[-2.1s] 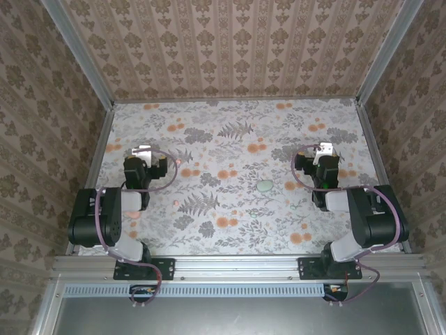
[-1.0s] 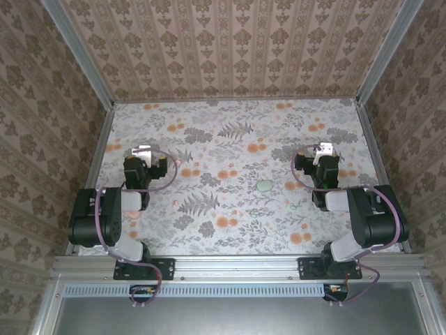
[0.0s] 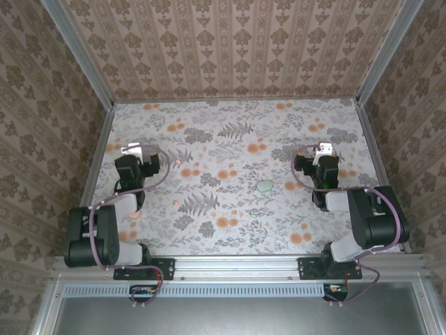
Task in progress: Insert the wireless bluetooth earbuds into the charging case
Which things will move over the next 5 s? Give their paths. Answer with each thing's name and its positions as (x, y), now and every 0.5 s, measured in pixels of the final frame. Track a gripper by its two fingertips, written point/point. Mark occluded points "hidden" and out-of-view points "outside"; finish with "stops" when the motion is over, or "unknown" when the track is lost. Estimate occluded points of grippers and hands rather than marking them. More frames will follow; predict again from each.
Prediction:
pink charging case: (132, 211) (132, 211) (132, 211) (134, 210) (146, 198) (159, 187) (178, 184) (204, 189) (222, 192) stops
robot's left gripper: (127, 158)/(151, 155) (107, 184)/(129, 169) (112, 232)/(127, 214) (119, 218)/(133, 205) (128, 215)/(140, 204) (144, 204)/(152, 199) (185, 172)/(192, 168) (216, 191)/(226, 189) (202, 178)/(218, 176) (206, 184)/(221, 183) (212, 193)/(228, 194)
robot's right gripper: (301, 153)/(325, 155) (303, 141)/(328, 145) (267, 141)/(292, 141) (247, 150)/(271, 149) (243, 153)/(267, 152) (251, 162)/(275, 161) (247, 164)/(268, 167) (252, 171)/(273, 178) (258, 175)/(279, 183) (255, 180)/(276, 187) (259, 180)/(281, 187)

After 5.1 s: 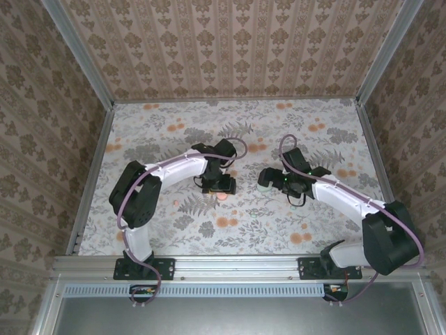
pink charging case: (222, 193) hidden hidden hidden (233, 172) (236, 167) (239, 160) (240, 150) (240, 141) stops
robot's left gripper: (215, 193)/(230, 194) (215, 197)/(225, 198) (220, 185)/(226, 188) (228, 172)/(233, 177) (231, 175)/(235, 180) (214, 159)/(226, 169) (200, 158)/(215, 164) (225, 153)/(234, 161) (231, 144)/(237, 150) (237, 141)/(240, 145) (239, 142)/(241, 146)
robot's right gripper: (263, 180)/(284, 188) (265, 178)/(286, 187) (263, 172)/(278, 183) (236, 167)/(249, 174) (235, 169)/(243, 174) (234, 162)/(237, 165) (243, 156)/(245, 160) (242, 145)/(243, 151) (242, 137)/(243, 144) stops

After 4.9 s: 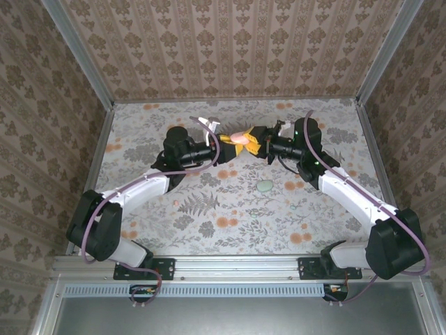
pink charging case: (240, 138) (240, 137) (238, 140) (236, 144) (236, 148) (235, 149) (234, 149) (230, 147) (214, 142) (180, 146) (173, 159)
robot's left gripper: (239, 142)/(242, 146) (238, 142)/(241, 145) (234, 144)/(237, 147) (234, 150)/(235, 154) (233, 152)/(234, 157) (233, 153)/(234, 158) (233, 155)/(234, 159) (230, 156)/(231, 161) (212, 151)/(214, 155) (180, 155)/(184, 158) (170, 170)/(175, 172)
robot's right gripper: (244, 135)/(244, 141) (243, 133)/(244, 145) (250, 124)/(256, 136) (252, 148)/(264, 143) (240, 157)/(249, 149) (236, 153)/(245, 147) (237, 144)/(249, 138) (241, 140)/(253, 138) (240, 136)/(252, 135) (226, 145)/(238, 148) (187, 168)/(197, 168)

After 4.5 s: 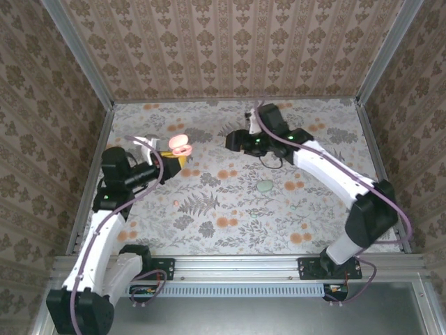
pink charging case: (180, 146) (173, 159) (166, 169) (164, 170) (164, 171) (163, 172) (163, 173) (164, 170) (179, 164) (198, 159) (206, 157)
robot's left gripper: (181, 155)/(184, 157) (170, 170)/(175, 172) (166, 179)/(171, 181) (165, 179)/(170, 182) (164, 181)/(169, 183) (164, 183)/(169, 185) (164, 183)/(169, 186) (164, 180)/(169, 182) (171, 169)/(176, 173) (198, 167)/(202, 171) (204, 164)/(208, 168)
robot's right gripper: (226, 144)/(238, 147) (187, 168)/(197, 167) (177, 194)/(185, 193) (179, 200)/(187, 199) (173, 200)/(181, 199) (173, 203)/(179, 202) (175, 204)/(179, 203) (194, 192)/(198, 192) (223, 169)/(227, 170) (235, 160)/(239, 160) (223, 160)/(228, 160)

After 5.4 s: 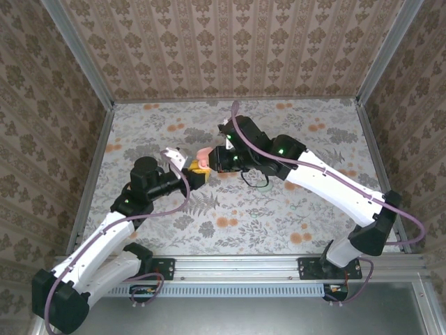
pink charging case: (207, 158) (207, 159) (206, 160) (206, 160) hidden hidden hidden (203, 162) (203, 165) (202, 165) (198, 165)
robot's left gripper: (204, 166)/(208, 170) (204, 167)/(208, 172) (204, 167)/(208, 172) (203, 167)/(208, 172) (203, 168)/(208, 173) (203, 168)/(207, 173) (201, 167)/(206, 172) (200, 168)/(204, 173) (200, 169)/(205, 174) (200, 169)/(204, 174) (194, 169)/(199, 175)
robot's right gripper: (211, 161)/(216, 161) (207, 163)/(212, 162) (206, 164)/(211, 164) (204, 164)/(209, 164) (202, 165)/(208, 165) (199, 164)/(208, 163) (200, 161)/(206, 160) (198, 164)/(202, 164) (209, 153)/(213, 153) (222, 150)/(226, 151) (210, 159)/(216, 159)

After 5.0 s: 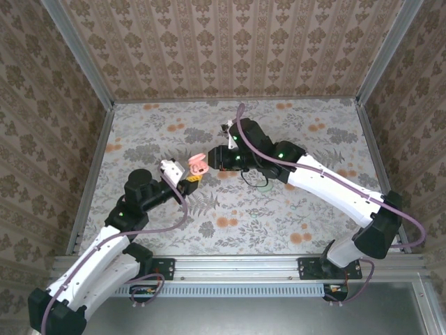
pink charging case: (198, 165) (168, 156) (162, 160) (162, 161) stops
pink earbud: (203, 167) (173, 157) (167, 162) (168, 163) stops
robot's left gripper: (194, 169)/(199, 175) (166, 163)/(173, 165) (161, 168)/(167, 170) (161, 171)/(167, 173) stops
robot's right gripper: (210, 159)/(216, 159) (202, 149)/(208, 149) (166, 157)/(174, 156) (169, 161)/(176, 158) (171, 164)/(178, 161) (171, 160)/(178, 158) (172, 147)/(179, 145) (175, 154)/(182, 153) (172, 159)/(178, 158) (173, 159)/(177, 158) (176, 161)/(178, 160)

